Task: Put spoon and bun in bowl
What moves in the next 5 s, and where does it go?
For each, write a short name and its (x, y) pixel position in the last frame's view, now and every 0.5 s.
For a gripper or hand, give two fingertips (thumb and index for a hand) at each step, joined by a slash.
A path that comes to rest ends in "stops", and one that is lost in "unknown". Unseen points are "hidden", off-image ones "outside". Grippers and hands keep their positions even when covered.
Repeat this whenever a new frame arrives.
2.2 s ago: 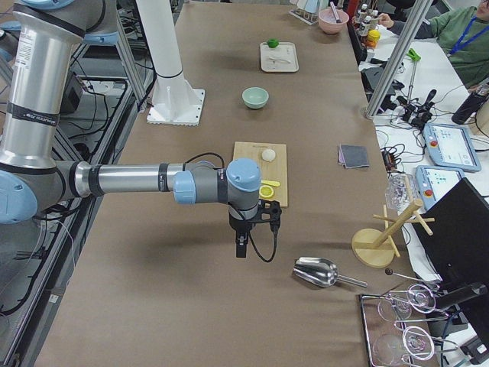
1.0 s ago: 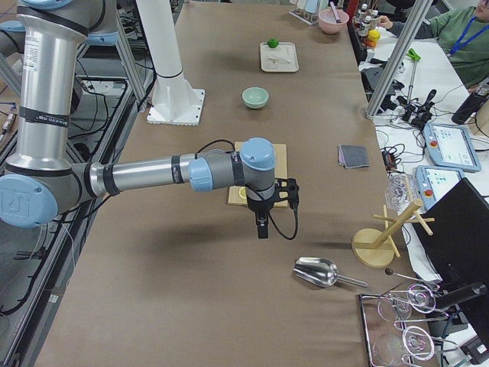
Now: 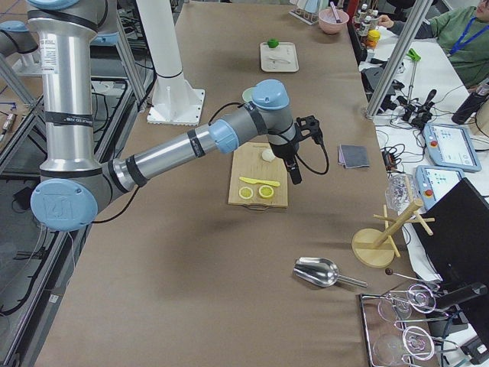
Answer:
white spoon: (280, 59) (280, 59) (280, 59) (280, 59) (280, 59) (280, 59) (280, 59) (280, 59) (279, 58) (277, 59) (269, 69)
robot's left gripper: outside (295, 4)/(289, 9) (291, 28)/(286, 34) (288, 41)/(283, 47) (286, 49)/(282, 55) (285, 54)/(282, 59) (284, 55)/(282, 59) (284, 56)/(282, 59) (283, 57)/(282, 58) (282, 55)/(282, 56) (271, 70)/(271, 71)
robot's right gripper: (289, 161)/(297, 182) (281, 152)/(285, 171) (274, 143)/(275, 161) stops

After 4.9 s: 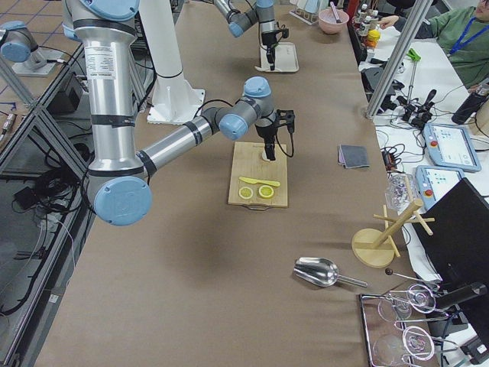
white bun: (268, 154) (268, 154) (268, 154) (268, 154) (268, 154) (268, 154) (268, 154) (268, 154) (268, 154) (267, 148) (263, 118)
white spoon: (269, 69) hidden hidden hidden hidden hidden (264, 99) stops
robot's left gripper: (273, 67)/(273, 67) (259, 88)/(258, 89) (260, 91)/(260, 92) (263, 92)/(262, 93) (268, 85)/(266, 89) (286, 60)/(282, 64) (293, 38)/(287, 44) stops
robot's right gripper: (273, 142)/(273, 160) (273, 142)/(273, 159) (273, 142)/(273, 159) (273, 142)/(273, 159) (273, 141)/(273, 158) (274, 138)/(272, 154) (271, 141)/(269, 156) (271, 147)/(270, 159) (271, 150)/(271, 158) (271, 146)/(270, 148) (268, 113)/(267, 115)

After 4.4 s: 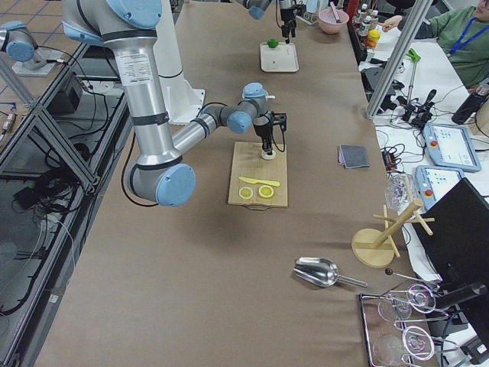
white bun: (268, 154) (264, 124) (260, 97) (253, 99) hidden hidden hidden hidden hidden (252, 99) (252, 99)
person's hand: (385, 30)/(381, 28) (384, 29)/(380, 26) (384, 28)/(378, 24) (384, 30)/(380, 27) (384, 30)/(380, 27) (384, 30)/(380, 27) (384, 31)/(380, 27) (385, 31)/(380, 28) (386, 32)/(380, 29) (402, 28)/(397, 26) (437, 20)/(432, 18)
robot's left gripper: (293, 35)/(287, 41) (293, 35)/(287, 41) (293, 35)/(287, 42) (292, 36)/(287, 42) (292, 36)/(287, 42) (292, 31)/(286, 37) (294, 4)/(288, 10) outside outside stops
robot's right gripper: (271, 149)/(271, 152) (270, 120)/(269, 122) (263, 96)/(262, 97) (257, 88)/(256, 89) (262, 77)/(258, 87) (277, 85)/(274, 98) (284, 124)/(287, 140) (274, 173)/(280, 194) (244, 215)/(248, 241) (238, 230)/(239, 256) (238, 230)/(239, 257)

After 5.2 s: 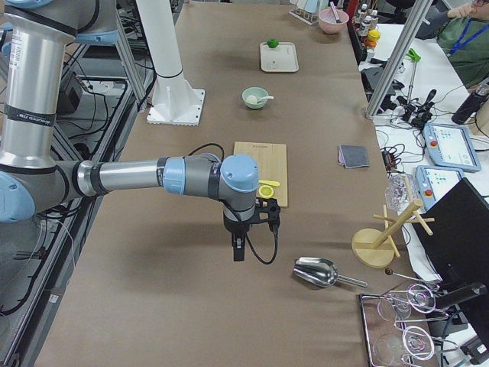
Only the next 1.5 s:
person's hand: (452, 16)/(448, 15) (439, 32)/(433, 31) (425, 47)/(418, 47) (415, 59)/(407, 59)

